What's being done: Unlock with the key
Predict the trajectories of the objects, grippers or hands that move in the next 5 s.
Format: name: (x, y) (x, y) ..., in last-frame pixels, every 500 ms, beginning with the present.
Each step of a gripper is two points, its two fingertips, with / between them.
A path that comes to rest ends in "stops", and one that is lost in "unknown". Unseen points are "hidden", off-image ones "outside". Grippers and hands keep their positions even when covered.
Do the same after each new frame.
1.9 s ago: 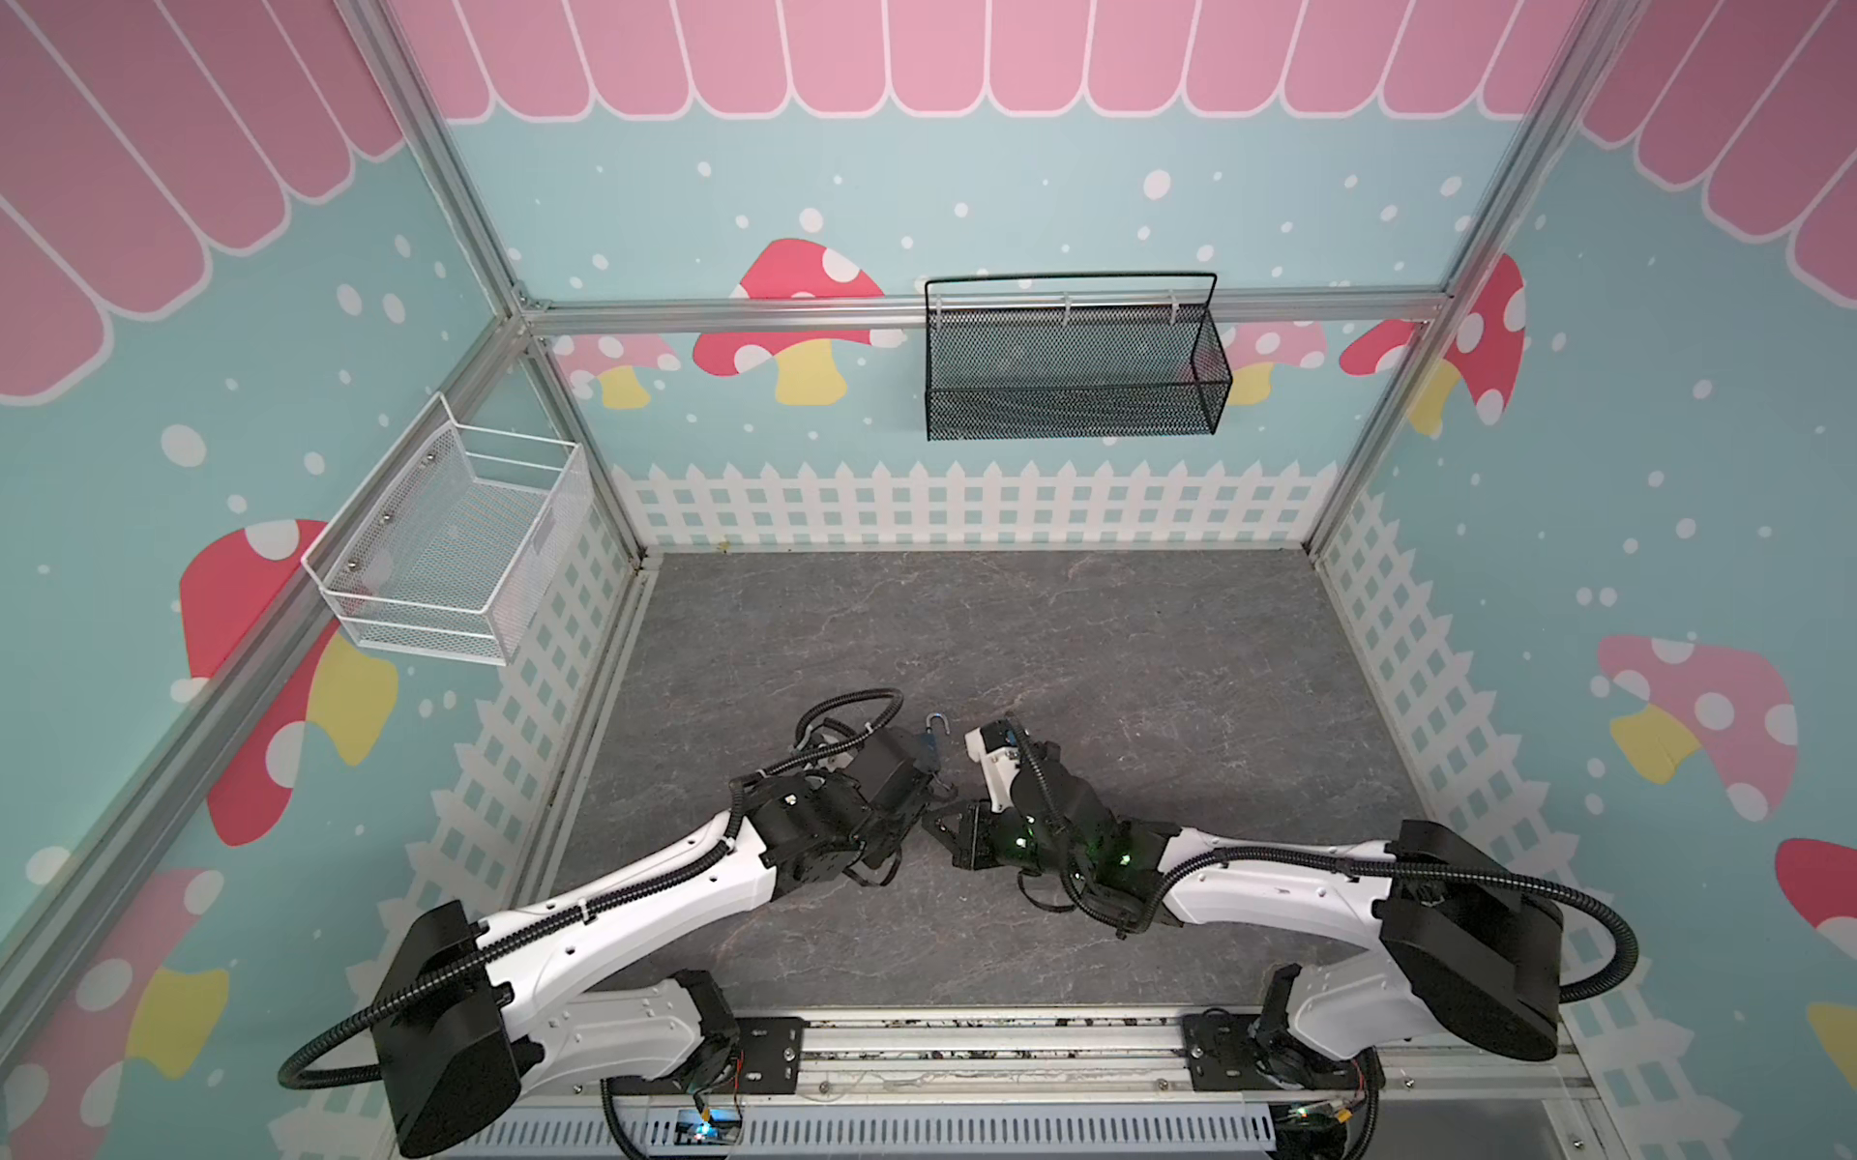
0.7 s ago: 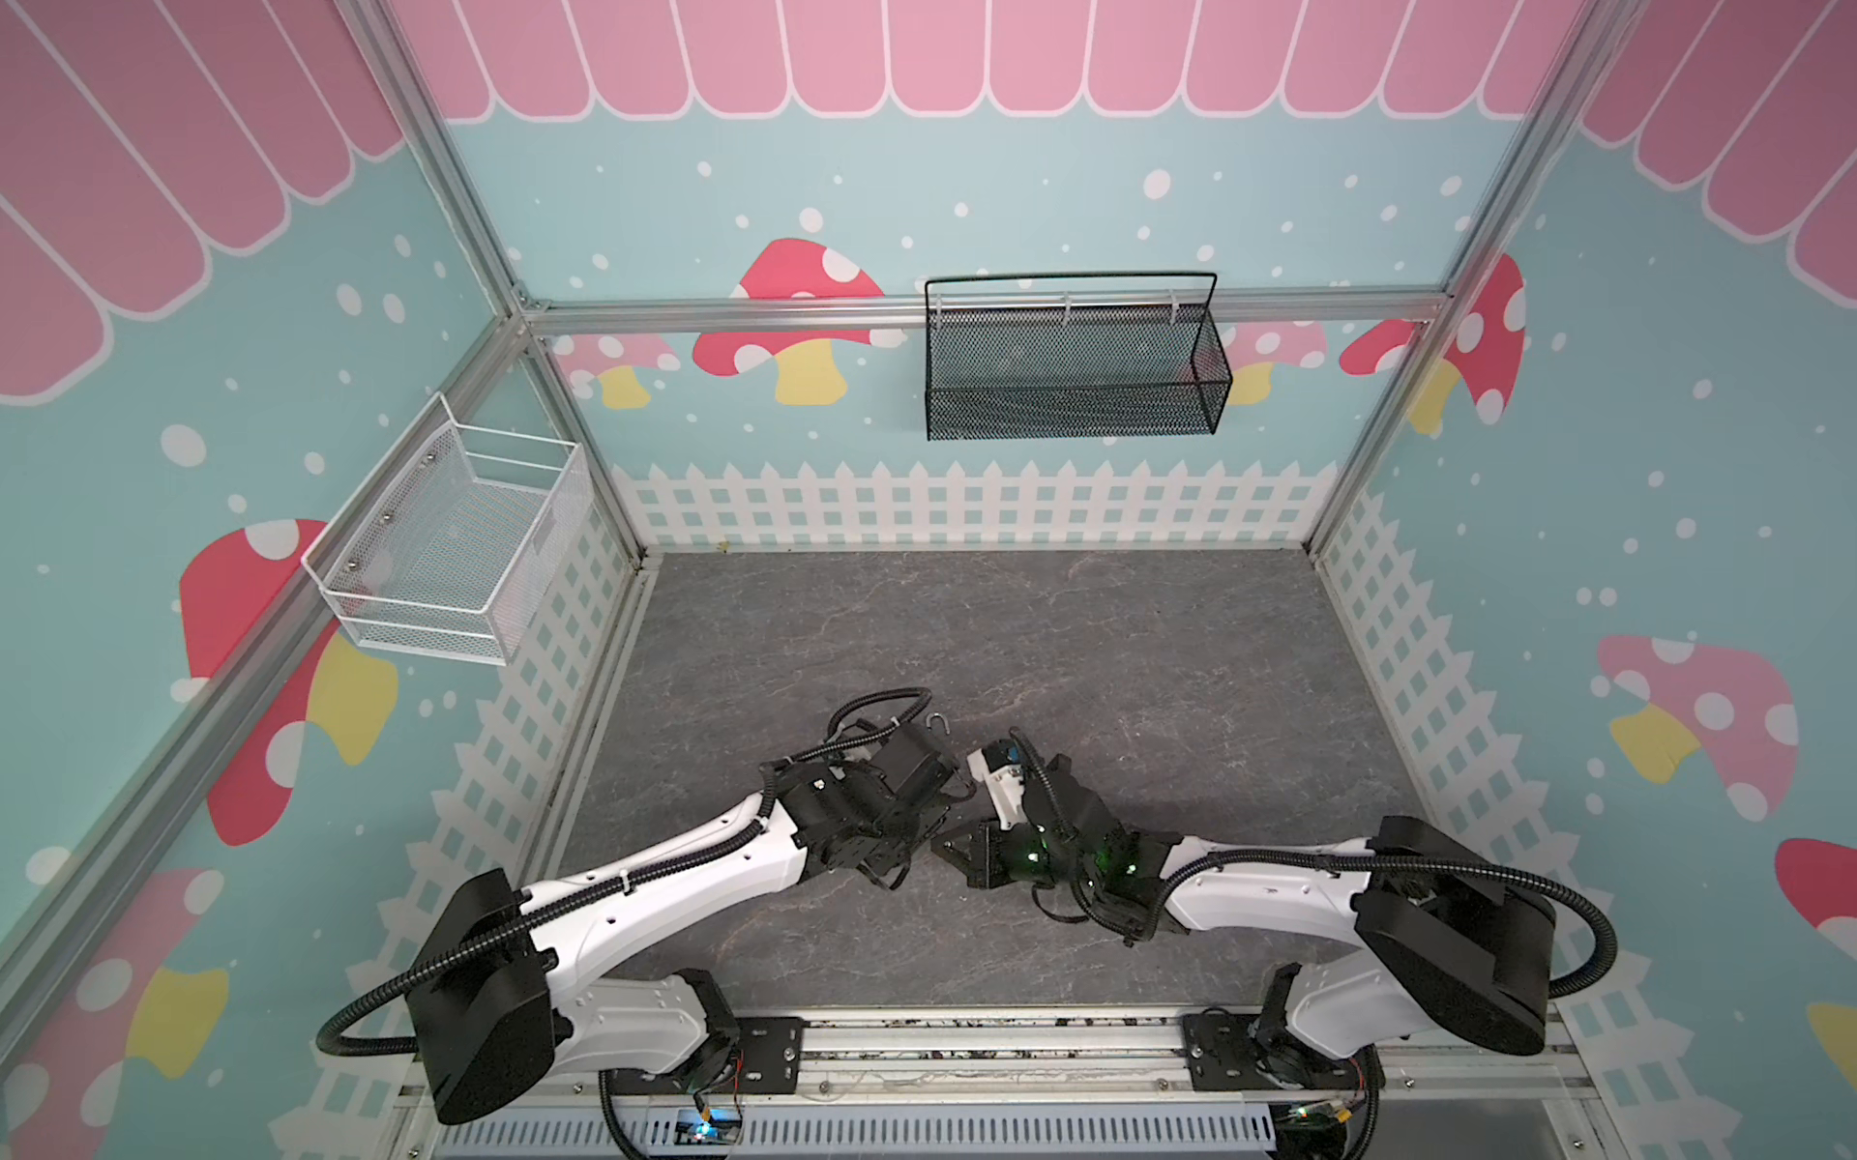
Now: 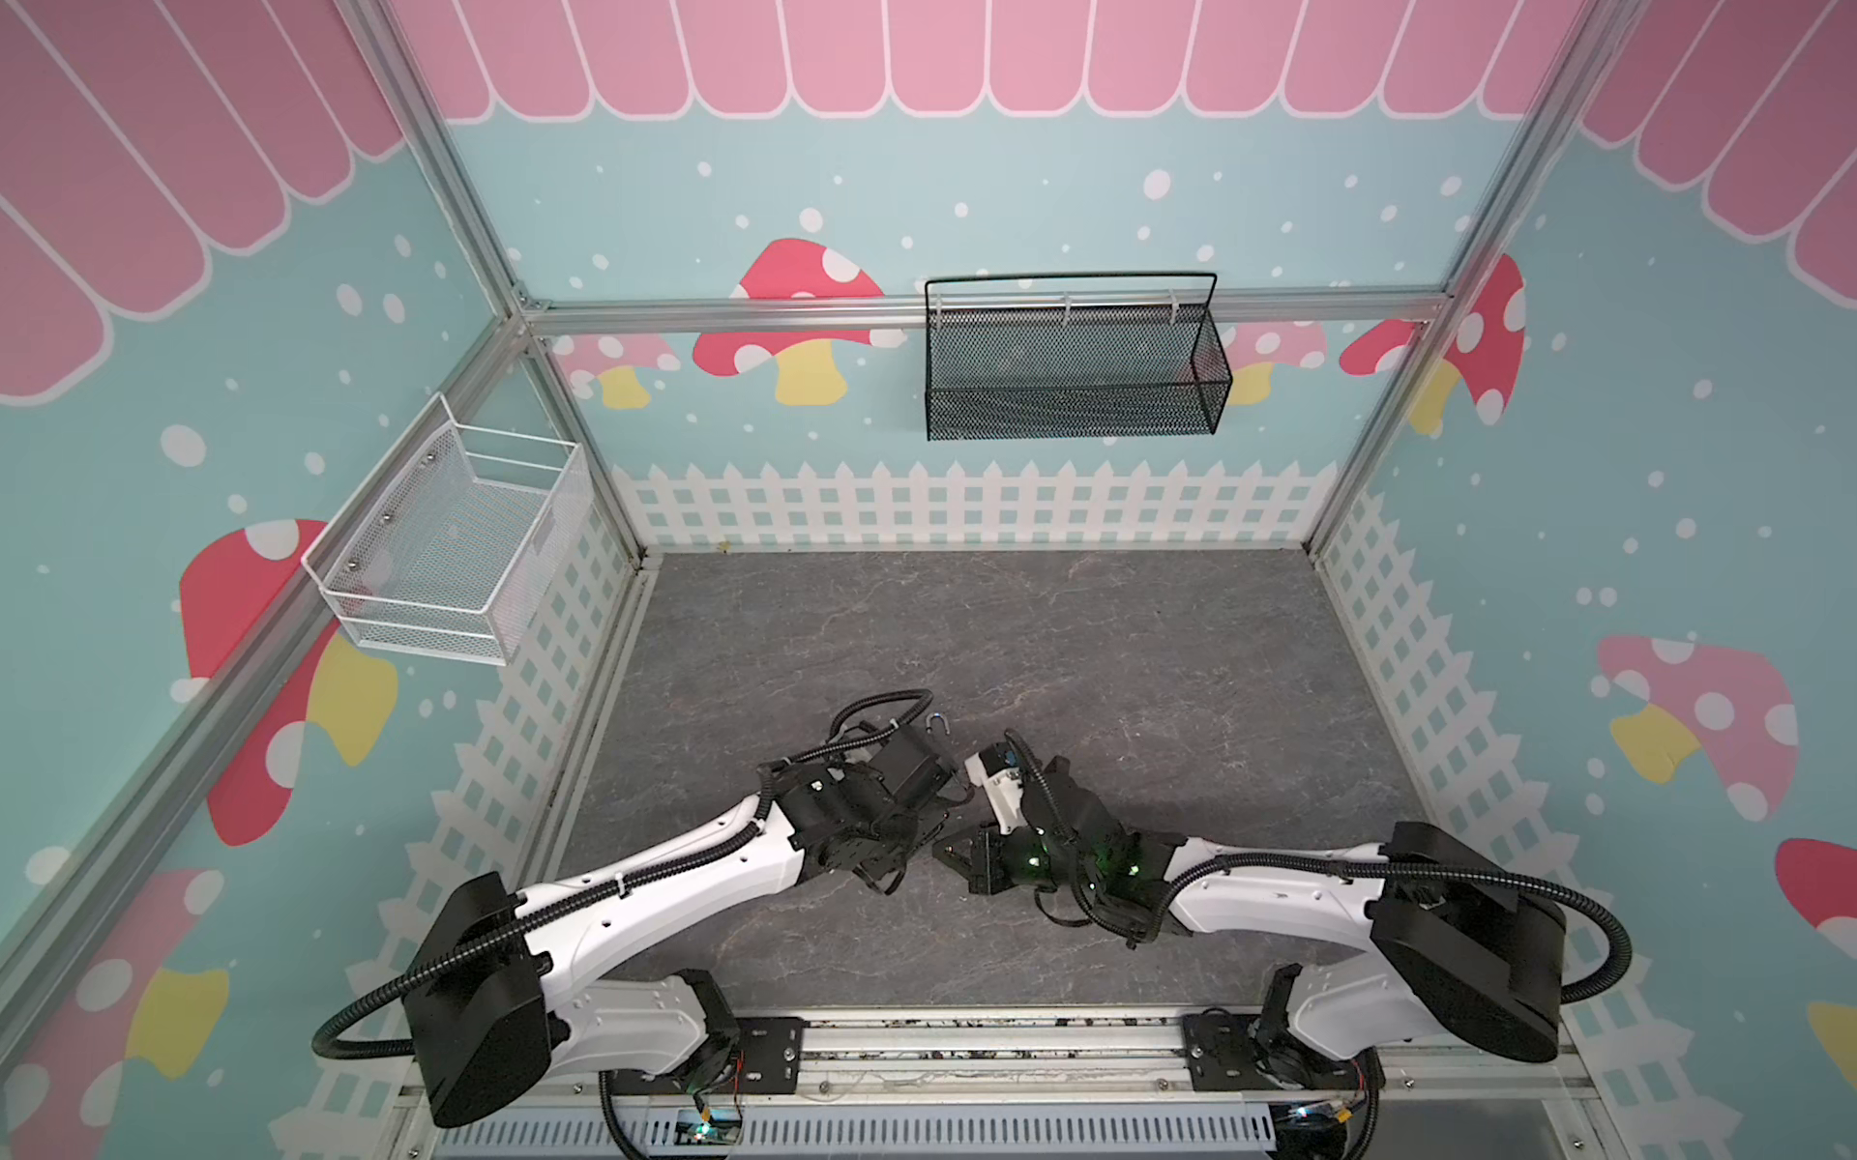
robot's left gripper: (916, 831)/(930, 818) (916, 830)/(929, 816) (905, 838)/(914, 821) (900, 836)/(906, 819) (900, 827)/(906, 809) (896, 822)/(902, 804) (889, 828)/(896, 810) (890, 825)/(895, 808) (892, 817)/(896, 799) stops
robot's right gripper: (937, 846)/(939, 845) (937, 841)/(939, 840) (930, 845)/(931, 844) (921, 842)/(923, 842) (921, 830)/(922, 830) (915, 825)/(916, 825) (911, 828)/(912, 827) (911, 826)/(912, 825) (912, 818)/(913, 818) (928, 801)/(929, 800) (915, 809)/(917, 808)

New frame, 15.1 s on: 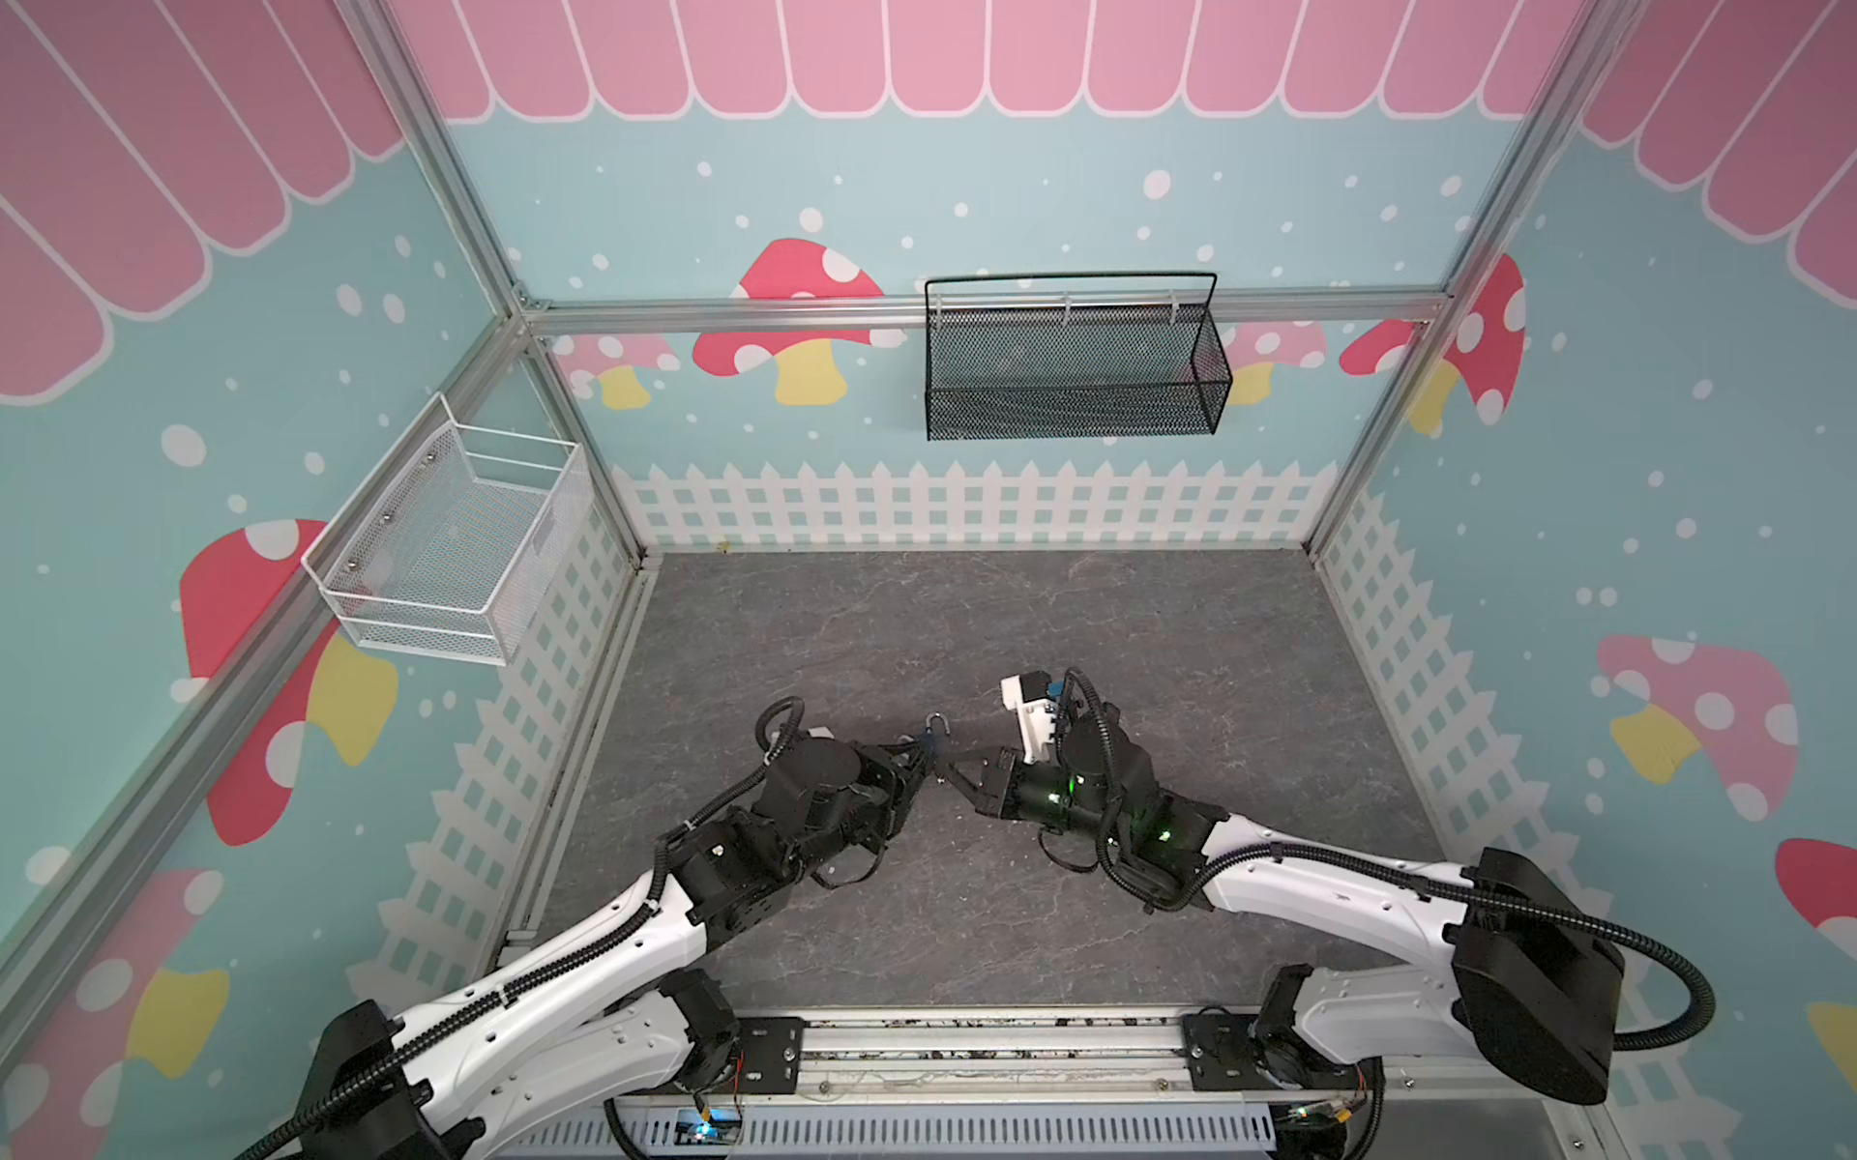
robot's left gripper: (922, 766)/(926, 750) (915, 744)/(918, 727) (911, 740)/(916, 724) (910, 742)/(916, 726) (914, 739)/(920, 723) (915, 745)/(921, 729) (919, 739)/(924, 723) (919, 741)/(923, 725) (878, 744)/(886, 729) (897, 769)/(913, 769) (942, 754)/(957, 762)
robot's right gripper: (938, 763)/(939, 763) (932, 793)/(946, 791) (925, 758)/(947, 748) (925, 756)/(936, 751) (929, 753)/(930, 752) (927, 755)/(928, 755) (928, 752)/(929, 751) (929, 757)/(929, 757) (936, 781)/(953, 774) (955, 750)/(988, 733) (946, 725)/(987, 705)

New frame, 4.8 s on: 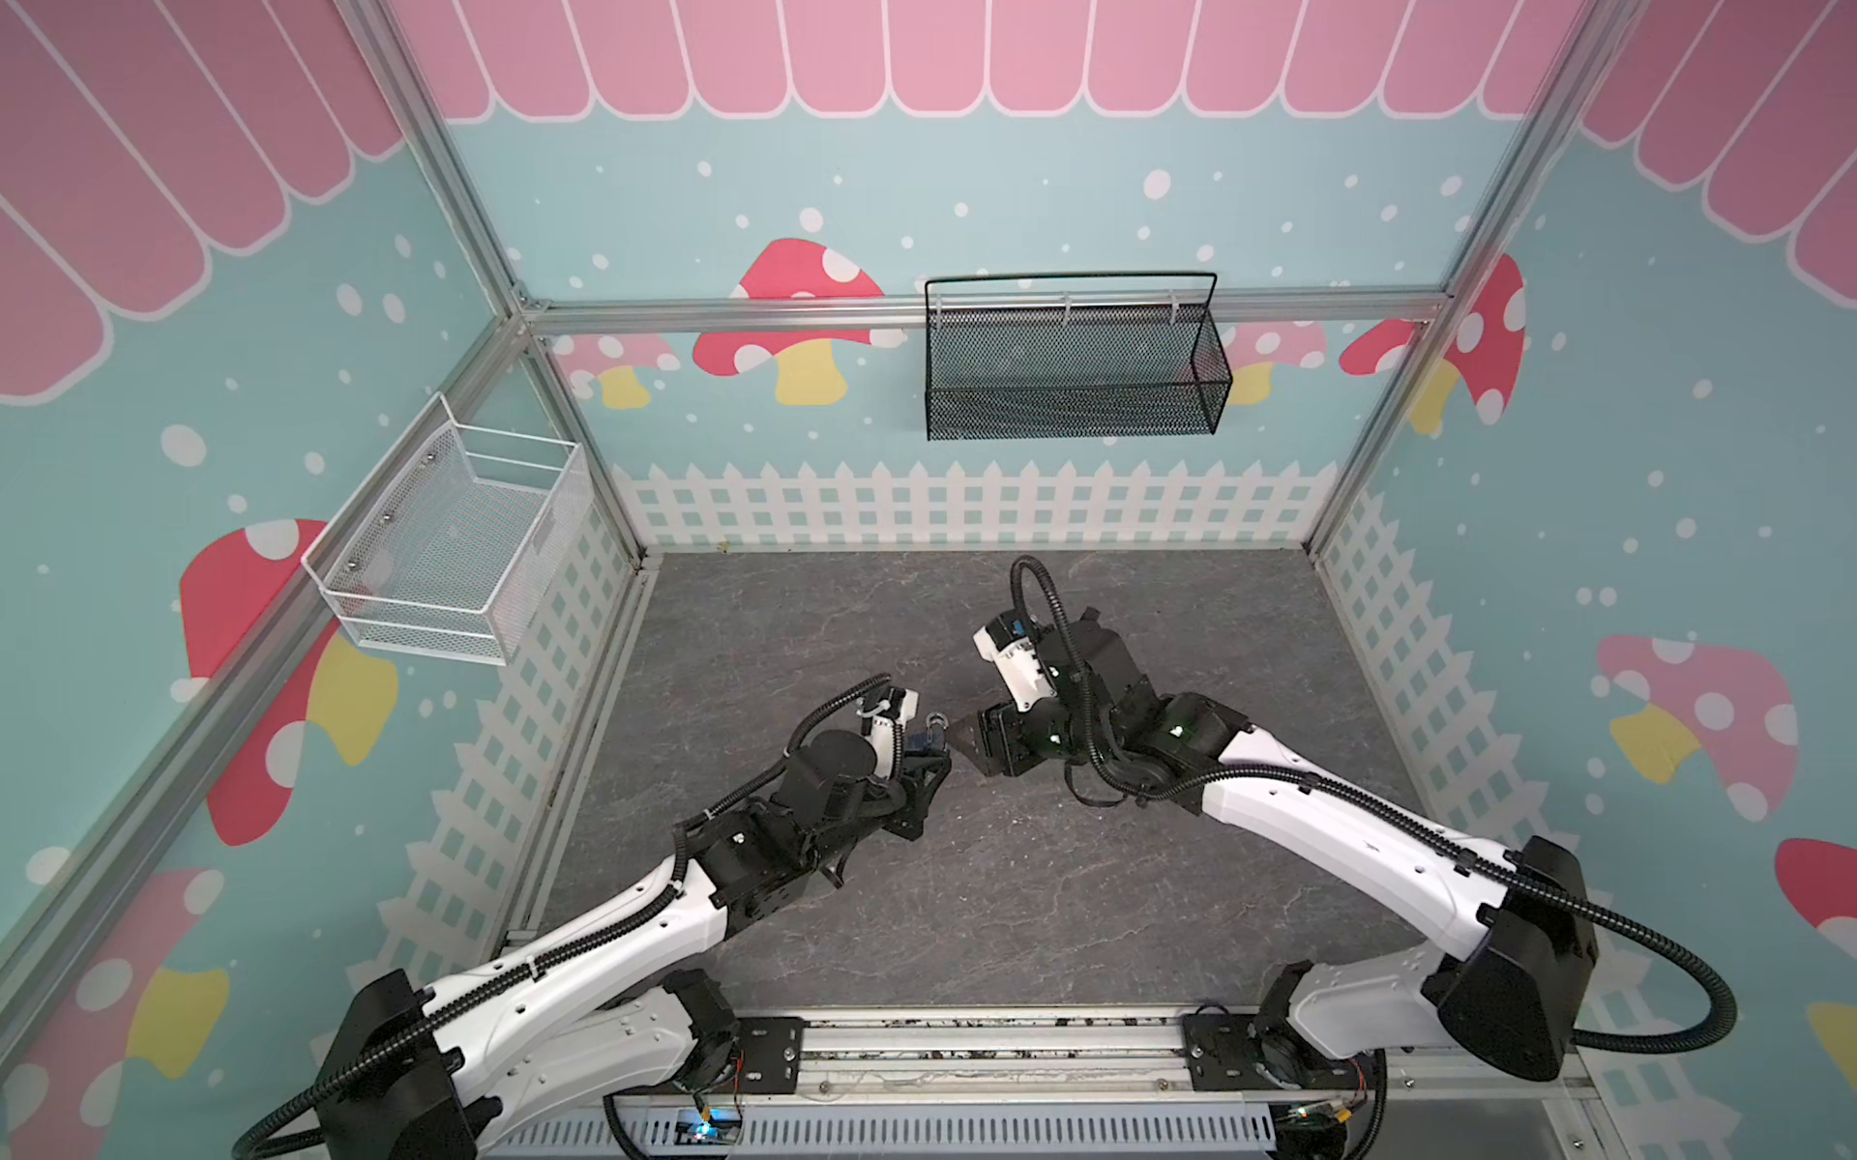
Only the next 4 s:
small black padlock: (940, 760) (955, 754) (955, 751) (957, 763) hidden hidden (995, 829) stops
robot's left gripper: (929, 757)/(945, 763) (946, 755)/(961, 763) (942, 751)/(958, 760) (943, 768)/(959, 774) (998, 817)/(1015, 818) (974, 833)/(1019, 836) (701, 681)/(771, 645) (700, 717)/(771, 702) (694, 700)/(765, 684)
robot's right gripper: (948, 735)/(986, 715) (953, 718)/(998, 697) (973, 718)/(1016, 694) (1033, 727)/(1080, 709) (1118, 717)/(1177, 715) (1145, 707)/(1209, 710) (1245, 708)/(1319, 729) (1204, 716)/(1277, 716) (1197, 703)/(1271, 698)

